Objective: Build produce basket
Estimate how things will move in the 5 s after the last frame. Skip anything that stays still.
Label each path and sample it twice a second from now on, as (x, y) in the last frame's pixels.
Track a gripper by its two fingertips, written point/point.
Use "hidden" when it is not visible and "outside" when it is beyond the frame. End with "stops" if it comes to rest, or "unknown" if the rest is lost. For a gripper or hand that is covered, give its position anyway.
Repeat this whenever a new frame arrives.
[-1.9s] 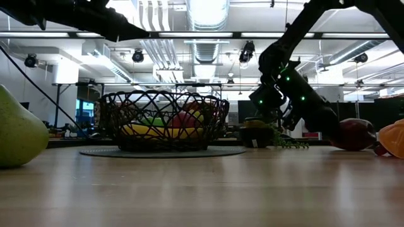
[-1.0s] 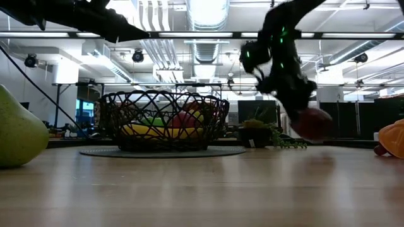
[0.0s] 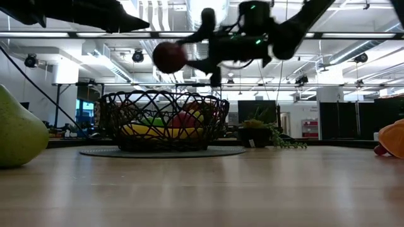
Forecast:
dark red apple: (169, 57) (173, 83) (176, 109) (179, 128) stops
robot's left gripper: (148, 26)/(148, 26) (147, 24)/(147, 24) (147, 25)/(147, 25) (153, 42)/(153, 42) (153, 76)/(153, 76) (161, 97)/(156, 102) (167, 96)/(158, 99) (170, 100)/(163, 103) (174, 92)/(171, 92) (163, 90)/(160, 86) (167, 89)/(166, 88)
robot's right gripper: (178, 44)/(181, 60) (156, 76)/(166, 91) (158, 60)/(172, 78) (200, 43)/(212, 55) (237, 44)/(241, 60) (245, 54)/(247, 69) (245, 53)/(246, 68) (245, 54)/(247, 69) (245, 54)/(247, 69) (245, 54)/(247, 69) (246, 57)/(248, 71)

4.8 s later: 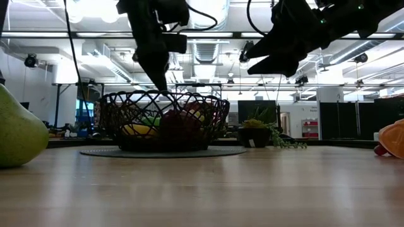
dark red apple: (180, 128) (180, 128) (180, 128) (180, 128) (180, 128) (180, 128) (180, 128) (180, 125) (176, 114) (149, 89) (150, 101)
robot's left gripper: (165, 94)/(164, 93) (166, 91)/(165, 89) (168, 92)/(165, 88) (171, 105)/(165, 103) (174, 106)/(168, 103) (173, 113)/(167, 110) (173, 117)/(168, 115) (174, 116)/(171, 114) (170, 103)/(166, 100) (142, 76)/(135, 69) (151, 89)/(144, 82)

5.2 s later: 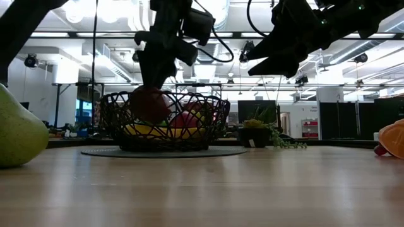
dark red apple: (150, 105) (155, 109) (163, 117) (173, 124) (176, 125) (176, 125) (176, 125) (181, 125) (185, 125) stops
robot's left gripper: (151, 94)/(145, 87) (158, 98)/(151, 92) (162, 99)/(153, 92) (167, 80)/(159, 74) (160, 85)/(156, 84) (162, 91)/(162, 91) (166, 100)/(166, 100) (175, 103)/(175, 103) (183, 97)/(183, 97) (178, 92)/(178, 92) (181, 92)/(175, 92)

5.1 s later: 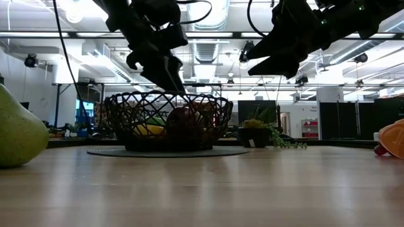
robot's left gripper: (183, 92)/(176, 91) (184, 97)/(176, 98) (186, 100)/(180, 102) (186, 104)/(180, 107) (188, 108)/(181, 110) (187, 108)/(183, 110) (191, 93)/(190, 94) (187, 87)/(184, 87) (182, 92)/(181, 92) (182, 101)/(182, 101) (184, 100)/(183, 100)

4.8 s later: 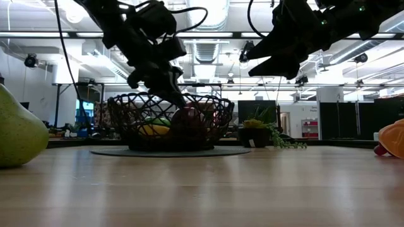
robot's left gripper: (183, 104)/(183, 104) (184, 91)/(183, 91) (185, 74)/(185, 74) (178, 42)/(178, 42) (160, 26)/(160, 26) (151, 27)/(151, 27) (146, 27)/(146, 27) (135, 8)/(135, 8) outside outside outside
robot's right gripper: (247, 58)/(249, 72) (243, 50)/(245, 65) (238, 43)/(241, 55) (227, 42)/(231, 50) (213, 55)/(218, 59) (201, 73)/(203, 73) (194, 87)/(196, 88) (193, 66)/(191, 69) (147, 33)/(150, 42) (129, 33)/(130, 43) (192, 24)/(187, 35)

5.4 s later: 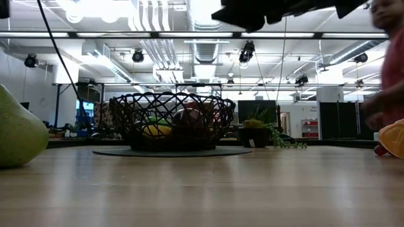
green pear: (8, 128) (8, 128) (8, 128) (12, 123) (35, 96) (58, 69) (123, 55) (153, 84) (160, 103) (161, 111) (162, 114)
robot's left gripper: (5, 8)/(3, 6) (5, 41)/outside outside (4, 94)/outside outside (48, 38)/(30, 29) (126, 28)/(117, 25) (157, 65)/(151, 64) (161, 96)/(156, 96) (165, 100)/(158, 100) (161, 91)/(154, 92)
robot's right gripper: (220, 3)/(212, 16) (225, 13)/(216, 24) (225, 15)/(216, 26) (225, 14)/(217, 26) (224, 16)/(217, 27) (225, 17)/(217, 28) (236, 37)/(227, 45) (244, 40)/(233, 50) (246, 45)/(235, 54) (247, 47)/(237, 57) (247, 47)/(237, 57)

